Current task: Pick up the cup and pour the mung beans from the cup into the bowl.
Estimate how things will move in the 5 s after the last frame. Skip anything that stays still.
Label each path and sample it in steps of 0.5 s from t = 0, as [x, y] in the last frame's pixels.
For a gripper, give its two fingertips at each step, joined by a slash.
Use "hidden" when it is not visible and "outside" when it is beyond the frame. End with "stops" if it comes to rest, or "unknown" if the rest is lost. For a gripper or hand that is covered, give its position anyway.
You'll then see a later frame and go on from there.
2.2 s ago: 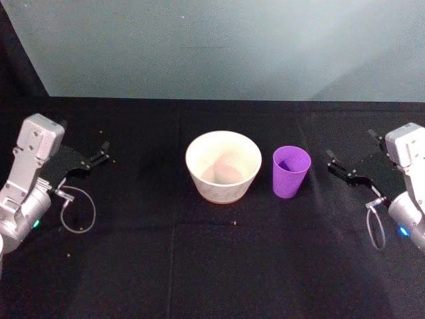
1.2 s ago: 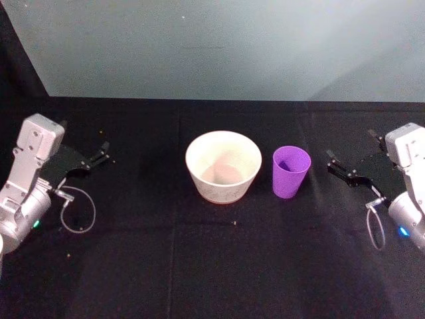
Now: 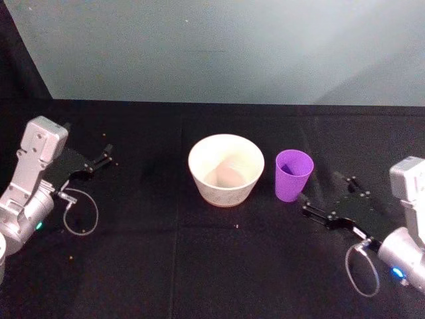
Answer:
purple plastic cup: [293, 174] [293, 174] [294, 172] [295, 162] [297, 148] [299, 134] stops
right gripper: [301, 196]/[337, 174] [282, 188]/[314, 167] [279, 179]/[307, 160] [280, 167]/[307, 149] [282, 153]/[309, 134] [283, 139]/[311, 120] stops

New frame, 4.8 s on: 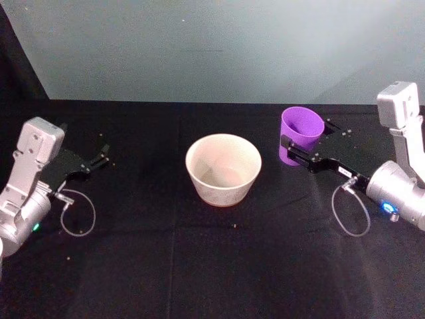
purple plastic cup: [299, 134] [301, 133] [303, 132] [303, 132] [303, 132] [296, 128] [273, 126] [264, 126] [255, 126] [247, 126] [246, 126]
green mung beans: hidden hidden hidden hidden hidden [299, 134] [277, 134] [265, 134] [253, 134] [243, 135] [238, 138]
right gripper: [284, 139]/[311, 120] [285, 138]/[313, 118] [287, 136]/[314, 117] [287, 136]/[315, 117] [287, 136]/[315, 117] [280, 141]/[307, 114] [264, 142]/[282, 112] [257, 142]/[267, 110] [250, 141]/[251, 109] [245, 141]/[238, 109] [246, 139]/[235, 111]

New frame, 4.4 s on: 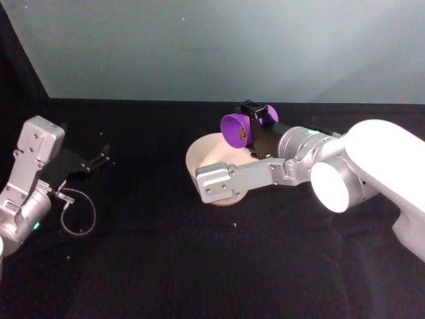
green mung beans: [244, 134] [239, 138] [234, 141] [228, 153] [225, 162] [225, 166] [225, 168] [225, 168] [226, 169] stops
right gripper: [245, 141]/[239, 108] [246, 140]/[235, 111] [247, 138]/[232, 113] [247, 140]/[230, 116] [247, 141]/[229, 118] [248, 141]/[230, 117] [249, 140]/[230, 117] [250, 139]/[231, 116] [250, 138]/[232, 116] [251, 137]/[231, 116] [253, 135]/[229, 119]

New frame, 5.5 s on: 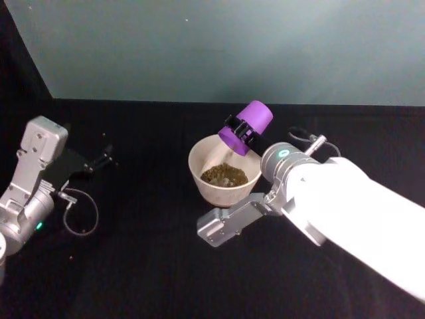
purple plastic cup: [246, 128] [244, 124] [239, 118] [258, 103] [285, 91] [295, 102] [296, 120] [296, 139] [298, 140] [296, 143] [292, 156]
right gripper: [256, 134]/[228, 122] [257, 131]/[224, 123] [254, 124]/[218, 121] [268, 113]/[242, 94] [277, 106]/[291, 75] [279, 114]/[307, 87] [280, 128]/[309, 106] [280, 143]/[308, 124] [282, 144]/[310, 125] [281, 148]/[309, 129] [277, 161]/[304, 142]

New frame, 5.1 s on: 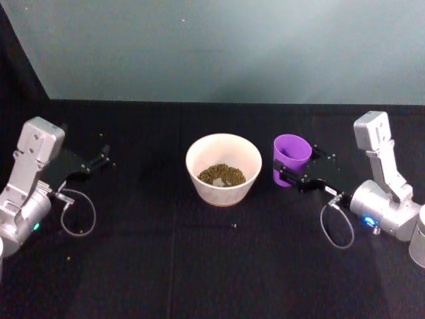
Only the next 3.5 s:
right gripper: [276, 163]/[303, 146] [278, 163]/[309, 142] [290, 128]/[325, 106] [341, 124]/[382, 106] [335, 154]/[375, 137] stops

